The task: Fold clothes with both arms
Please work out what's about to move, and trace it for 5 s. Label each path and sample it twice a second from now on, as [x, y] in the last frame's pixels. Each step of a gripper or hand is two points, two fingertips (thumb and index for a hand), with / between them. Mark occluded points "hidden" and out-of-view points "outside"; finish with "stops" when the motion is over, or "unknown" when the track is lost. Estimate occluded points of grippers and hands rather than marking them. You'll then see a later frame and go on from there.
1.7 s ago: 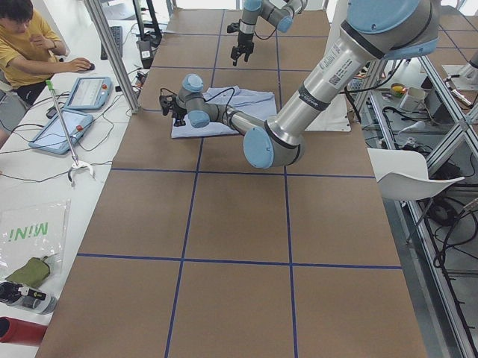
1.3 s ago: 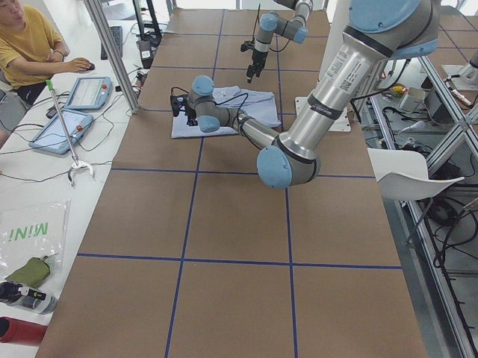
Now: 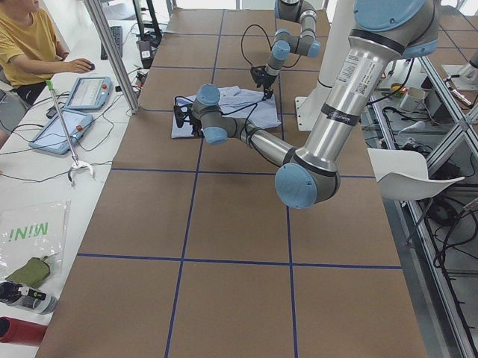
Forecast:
robot's right gripper: [264, 100]/[259, 88] [265, 101]/[260, 89] [262, 99]/[257, 87] [259, 92]/[254, 80] [259, 88]/[255, 76] [261, 82]/[257, 71] [260, 86]/[261, 75] [260, 91]/[269, 86] [259, 91]/[270, 88] stops

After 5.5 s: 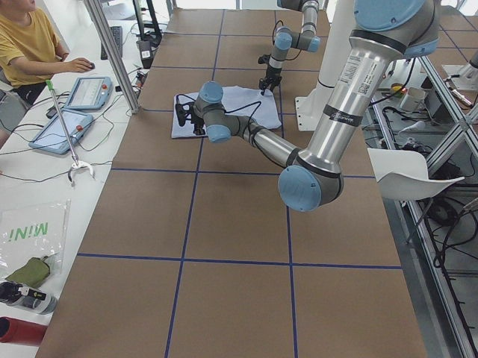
light blue shirt: [226, 111] [226, 111] [226, 111] [227, 110] [228, 110] [228, 110] [228, 110] [228, 110] [232, 108] [239, 105] [231, 106]
human hand on the right: [60, 58]/[58, 62] [74, 36]/[80, 34] [83, 36]/[89, 33] [93, 35]/[99, 32] stops
robot's left gripper: [195, 132]/[193, 124] [195, 132]/[193, 123] [197, 130]/[194, 122] [226, 123]/[223, 115] [264, 123]/[260, 116] [283, 129]/[277, 122] [285, 129]/[281, 123] [282, 124]/[282, 124] [282, 115]/[282, 115] [282, 96]/[282, 96] [254, 82]/[254, 82]
robot's right gripper: [262, 95]/[271, 92] [266, 95]/[268, 95] [267, 93]/[267, 92] [269, 91]/[269, 91] [271, 91]/[271, 91] [271, 91]/[271, 91] [271, 90]/[271, 90] [271, 90]/[271, 90] [273, 88]/[274, 88] [274, 68]/[274, 68] [252, 60]/[252, 60]

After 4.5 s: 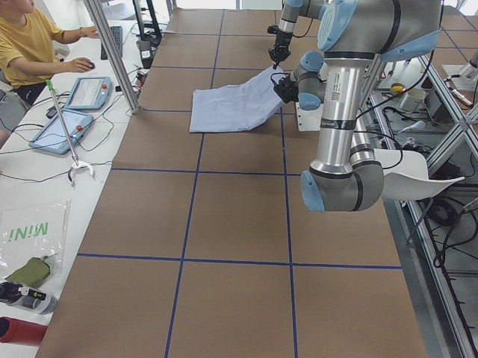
light blue shirt: [240, 105] [231, 106] [223, 107] [219, 108] [216, 109] stops
human hand on the right: [95, 37]/[102, 34] [95, 36]/[102, 34] [95, 36]/[102, 33] [87, 41]/[91, 40] [75, 49]/[76, 50] [63, 57]/[61, 60] stops
robot's left gripper: [283, 97]/[283, 97] [255, 82]/[255, 82] [228, 91]/[228, 91] [208, 103]/[208, 103] [196, 117]/[196, 116] [179, 128]/[175, 119] [174, 138]/[171, 121] [170, 162]/[175, 144] [168, 203]/[179, 183] [177, 216]/[189, 194] [183, 226]/[196, 203]
robot's right gripper: [274, 69]/[275, 69] [253, 60]/[254, 60] [231, 66]/[232, 66] [218, 73]/[219, 73] [203, 87]/[207, 86] [183, 78]/[196, 76] [184, 64]/[195, 61] [192, 42]/[198, 37] [211, 25]/[214, 19] [221, 20]/[224, 14] [225, 19]/[227, 13]

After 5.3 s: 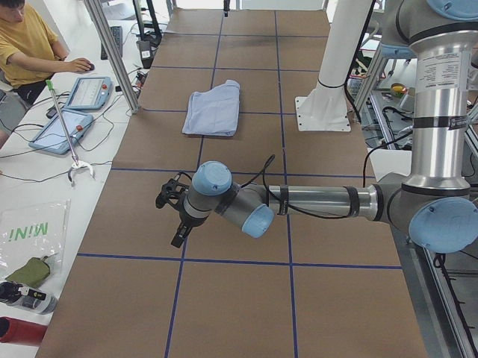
robot's left gripper: [177, 242]/[191, 219] [181, 255]/[193, 231] [181, 258]/[193, 233] [185, 248]/[195, 223] [187, 246]/[197, 221] [186, 240]/[196, 215] [185, 237]/[195, 213] [184, 235]/[195, 210] stops
robot's right gripper: [227, 17]/[229, 12] [231, 13]/[232, 8] [233, 13]/[234, 8] [233, 15]/[234, 10] [233, 16]/[235, 11] [233, 16]/[234, 10] [232, 14]/[234, 9] [232, 13]/[234, 7] [235, 11]/[235, 5] [236, 7]/[236, 1] [236, 8]/[237, 1]

